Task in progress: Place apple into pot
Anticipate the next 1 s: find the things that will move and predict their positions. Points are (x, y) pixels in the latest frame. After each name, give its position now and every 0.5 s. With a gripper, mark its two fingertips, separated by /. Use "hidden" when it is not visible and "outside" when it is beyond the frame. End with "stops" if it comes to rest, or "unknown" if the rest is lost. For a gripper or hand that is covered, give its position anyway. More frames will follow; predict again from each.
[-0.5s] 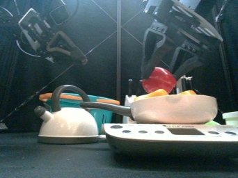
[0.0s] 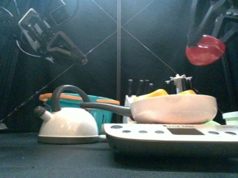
red toy apple: (205, 50) (237, 82) hidden
right gripper: (190, 47)/(219, 45) (227, 81)/(237, 78) outside

